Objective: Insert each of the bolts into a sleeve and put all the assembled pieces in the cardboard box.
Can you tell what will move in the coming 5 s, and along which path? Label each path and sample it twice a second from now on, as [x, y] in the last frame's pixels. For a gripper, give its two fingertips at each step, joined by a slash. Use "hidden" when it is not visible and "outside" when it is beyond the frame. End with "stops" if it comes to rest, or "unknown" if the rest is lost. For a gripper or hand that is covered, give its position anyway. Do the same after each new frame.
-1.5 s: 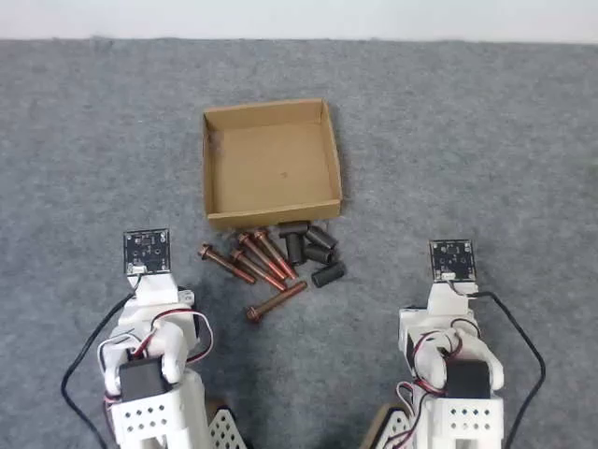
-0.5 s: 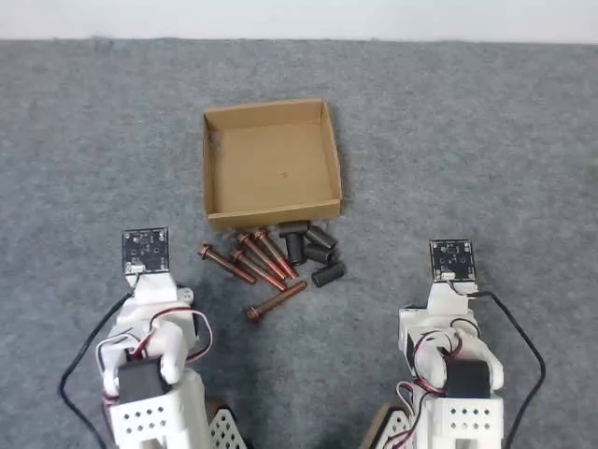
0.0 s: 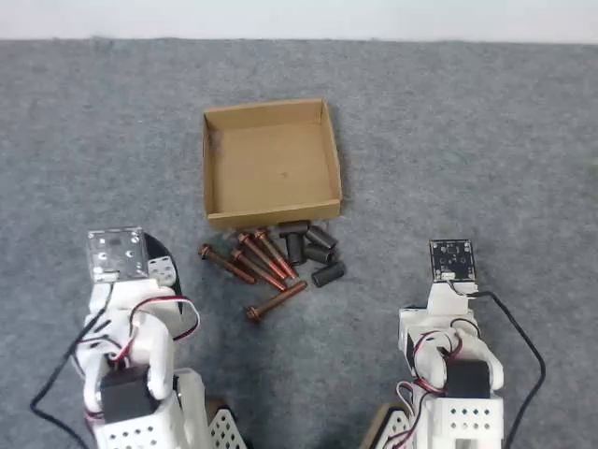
left gripper: [139, 238]/[147, 235] [149, 242]/[157, 239] [159, 247]/[168, 243] [159, 243]/[170, 238] [160, 238]/[172, 232] [155, 232]/[171, 223] stops
right gripper: [415, 310]/[422, 310] [422, 290]/[429, 290] [429, 269]/[435, 269] [381, 261]/[390, 255] [333, 253]/[345, 241] [301, 254]/[316, 234] [304, 260]/[316, 238] [302, 254]/[314, 230] [300, 251]/[313, 227] [306, 250]/[318, 228] [317, 253]/[328, 231]

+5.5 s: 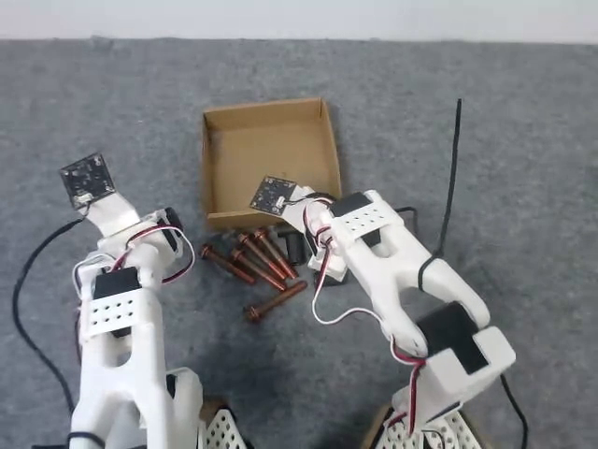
black sleeve: [329, 277] [328, 277] [327, 277] [326, 277] [326, 277] [324, 274] [320, 270] stops
right gripper: [322, 254]/[334, 233] [326, 257]/[338, 236] [330, 259]/[343, 240] [332, 264]/[345, 244] [329, 276]/[334, 253] [327, 283]/[329, 259] [325, 275]/[331, 253] [324, 265]/[334, 244] [319, 269]/[325, 246] [316, 268]/[319, 245] [312, 270]/[314, 247]

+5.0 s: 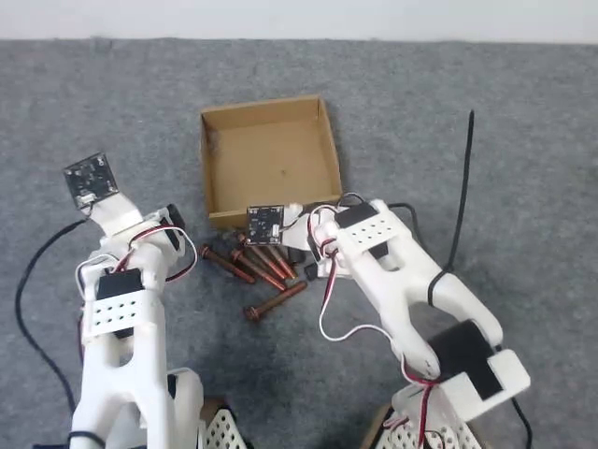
left gripper: [156, 224]/[174, 215] [156, 224]/[174, 215] [156, 224]/[174, 215] [156, 224]/[174, 215] [156, 224]/[174, 215] [157, 226]/[174, 216] [160, 229]/[178, 220] [173, 236]/[192, 227] [186, 242]/[206, 234] [196, 249]/[217, 242] [204, 255]/[224, 249]
right gripper: [312, 270]/[314, 247] [311, 275]/[312, 251] [311, 280]/[309, 255] [310, 285]/[307, 259] [311, 286]/[305, 262] [314, 286]/[306, 264] [324, 281]/[320, 265] [362, 272]/[366, 262] [399, 263]/[412, 260] [421, 258]/[439, 258] [421, 258]/[439, 258]

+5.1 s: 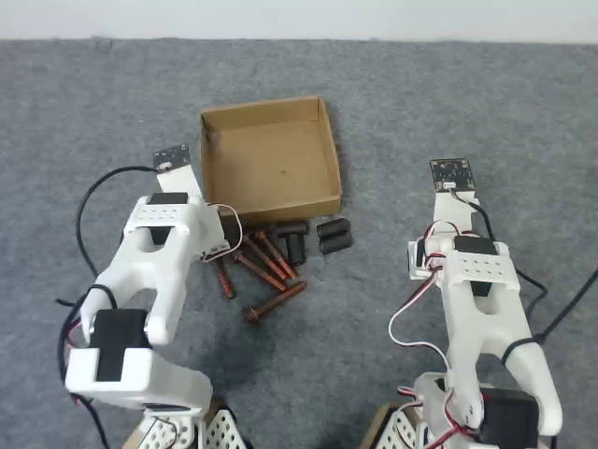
copper bolt: [221, 269] [221, 270] [221, 270] [218, 270] [208, 271] [198, 271] [197, 269] [196, 267] [196, 266] [196, 265] hidden
black sleeve: hidden hidden hidden hidden hidden hidden hidden [333, 162] [343, 194] [348, 219] [337, 222]
left gripper: [206, 256]/[225, 251] [207, 255]/[225, 252] [207, 254]/[225, 253] [209, 255]/[222, 254] [201, 254]/[213, 253] [190, 254]/[202, 252] [189, 252]/[201, 250] [188, 250]/[200, 248] [188, 249]/[200, 247] [193, 230]/[206, 229] [228, 181]/[242, 181]
right gripper: [421, 258]/[439, 258] [421, 258]/[439, 258] [421, 258]/[439, 258] [421, 258]/[439, 258] [415, 256]/[433, 255] [393, 239]/[411, 237] [361, 206]/[379, 201] [329, 173]/[347, 166] [332, 199]/[351, 193] [337, 225]/[356, 219] [327, 227]/[347, 222]

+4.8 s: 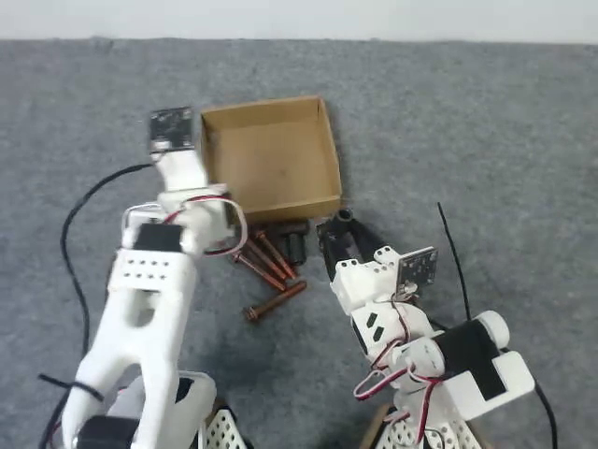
copper bolt: hidden [276, 152] [299, 165] [302, 173] [303, 182] [303, 186] [306, 194] [309, 202] [309, 210] [315, 217] [326, 223]
black sleeve: [344, 221] [328, 224] [317, 229] [311, 234] [308, 236] [308, 236] hidden hidden hidden hidden hidden
left gripper: [202, 203]/[215, 203] [268, 147]/[283, 147] [292, 160]/[306, 162] [295, 169]/[310, 171] [296, 178]/[311, 180] [296, 182]/[311, 184] [299, 191]/[314, 193] [301, 200]/[316, 203] [301, 208]/[316, 211] [277, 209]/[292, 210] [237, 204]/[253, 203]
right gripper: [333, 226]/[352, 221] [318, 229]/[338, 223] [307, 235]/[327, 227] [302, 239]/[320, 231] [300, 242]/[318, 232] [300, 242]/[318, 233] [301, 240]/[319, 231] [304, 238]/[323, 229] [306, 236]/[325, 228] [312, 235]/[331, 227] [319, 233]/[339, 226]

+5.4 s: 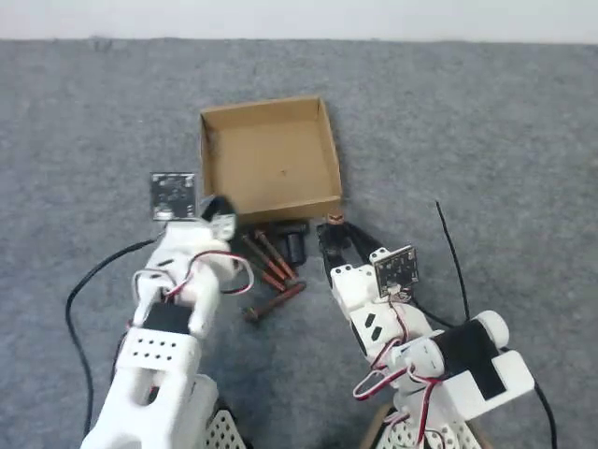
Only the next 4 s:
copper bolt: [335, 227] [326, 187] [318, 147] [309, 107] [312, 128] [315, 148] [318, 169] stops
black sleeve: [335, 229] [326, 188] [318, 147] [309, 107] [312, 127] [315, 148] [318, 168] stops
left gripper: [205, 200]/[221, 197] [196, 208]/[211, 205] [187, 216]/[201, 214] [178, 224]/[191, 222] stops
right gripper: [325, 232]/[345, 225] [317, 192]/[336, 186] [308, 152]/[327, 146] [300, 111]/[319, 106] [303, 130]/[322, 125] [306, 149]/[325, 144] [308, 167]/[328, 163] [315, 174]/[335, 170] [331, 208]/[352, 202]

